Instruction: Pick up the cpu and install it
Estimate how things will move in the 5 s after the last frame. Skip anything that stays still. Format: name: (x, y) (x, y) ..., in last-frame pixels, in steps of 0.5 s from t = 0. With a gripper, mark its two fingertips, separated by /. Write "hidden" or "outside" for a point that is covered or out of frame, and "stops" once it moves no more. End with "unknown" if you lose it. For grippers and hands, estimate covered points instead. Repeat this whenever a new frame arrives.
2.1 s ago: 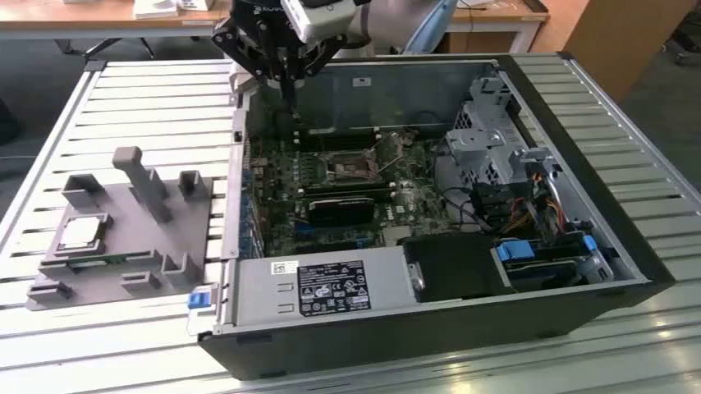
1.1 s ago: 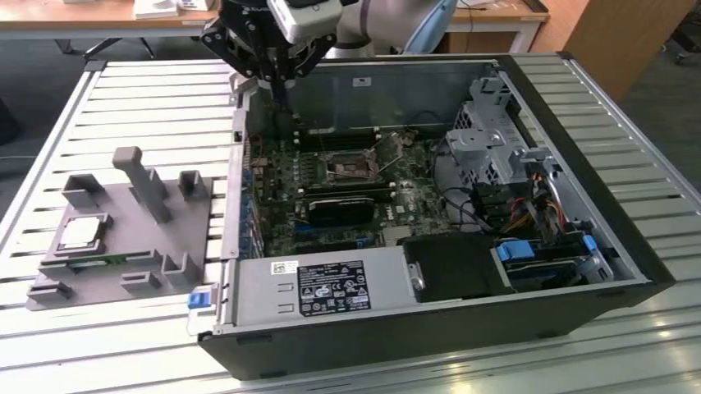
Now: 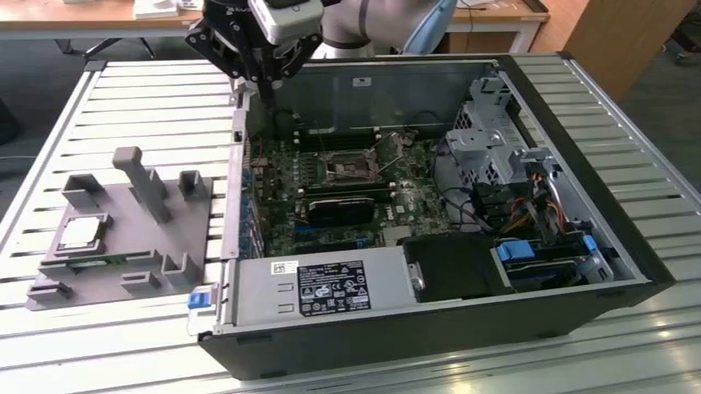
gripper: (273, 124)/(272, 124) (269, 124)/(268, 124) (264, 125)/(264, 125) (260, 125)/(259, 125) (255, 126)/(255, 126) (252, 126)/(251, 126) (247, 127)/(247, 127) (243, 127)/(243, 127) (239, 128)/(239, 128) (235, 128)/(235, 128) (232, 128)/(231, 128)

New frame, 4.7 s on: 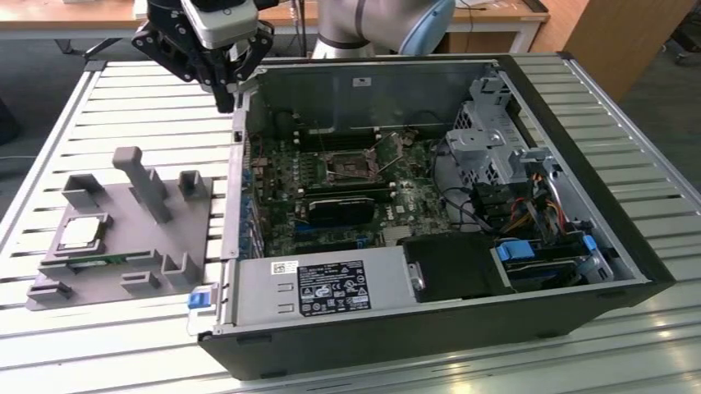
gripper: (234, 128)/(233, 128) (230, 129)/(230, 129) (226, 129)/(226, 129) (222, 129)/(222, 129) (218, 130)/(218, 130) (214, 130)/(214, 130) (210, 131)/(209, 131) (206, 131)/(205, 131) (202, 132)/(201, 132) (198, 132)/(197, 132) (194, 133)/(193, 133)

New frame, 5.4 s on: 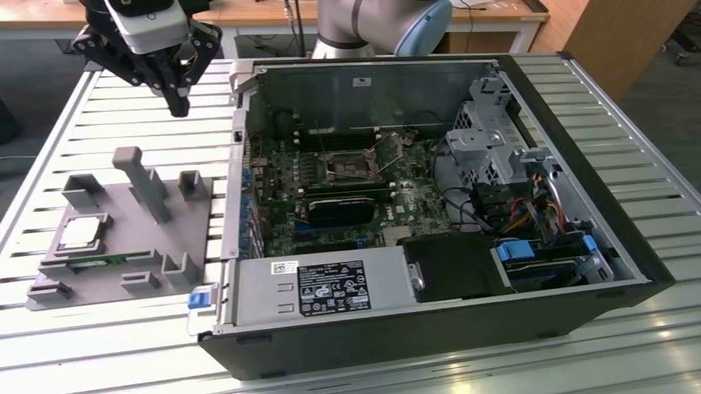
gripper: (191, 133)/(190, 133) (186, 134)/(186, 134) (182, 134)/(181, 134) (177, 135)/(177, 135) (172, 135)/(172, 135) (168, 136)/(167, 136) (164, 136)/(163, 136) (160, 137)/(160, 137) (158, 140)/(157, 140) (154, 141)/(153, 141) (150, 141)/(150, 142)

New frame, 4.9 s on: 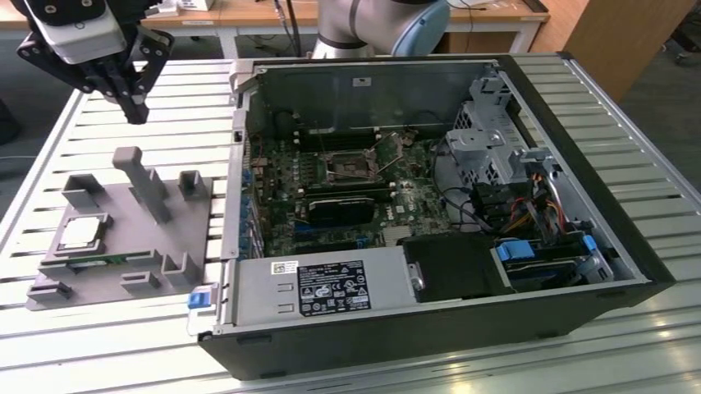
gripper: (151, 141)/(150, 141) (148, 142)/(147, 142) (145, 142)/(144, 142) (141, 143)/(140, 143) (137, 143)/(136, 143) (133, 143)/(133, 143) (130, 144)/(129, 144) (126, 144)/(126, 144) (123, 145)/(122, 145) (120, 146)/(119, 146) (116, 148)/(116, 148)

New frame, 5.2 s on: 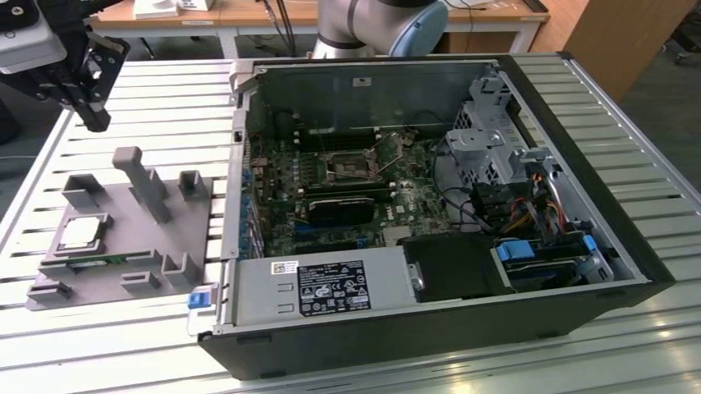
gripper: (113, 150)/(113, 150) (104, 152)/(104, 152) (98, 153)/(98, 153) (91, 154)/(90, 154) (80, 156)/(80, 156) (72, 157)/(71, 157) (63, 159)/(62, 159) (56, 161)/(56, 161) (50, 163)/(50, 163) stops

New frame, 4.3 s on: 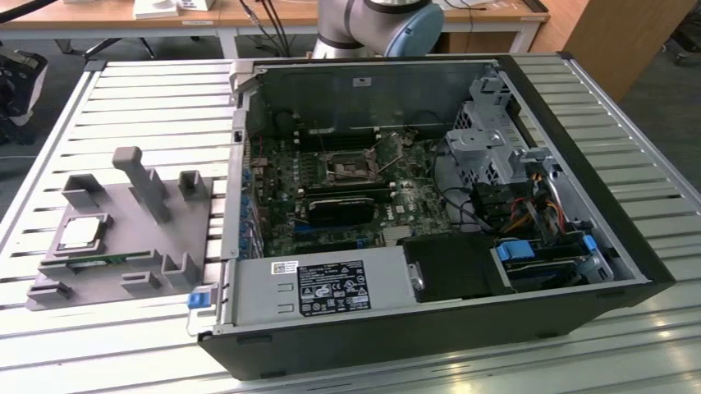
gripper: (48, 164)/(48, 164) (46, 165)/(46, 165) (46, 166)/(46, 166) (47, 166)/(47, 166) (49, 167)/(48, 167) (50, 168)/(50, 168) (52, 170)/(51, 170) (53, 172)/(53, 172) (55, 174)/(55, 174) stops

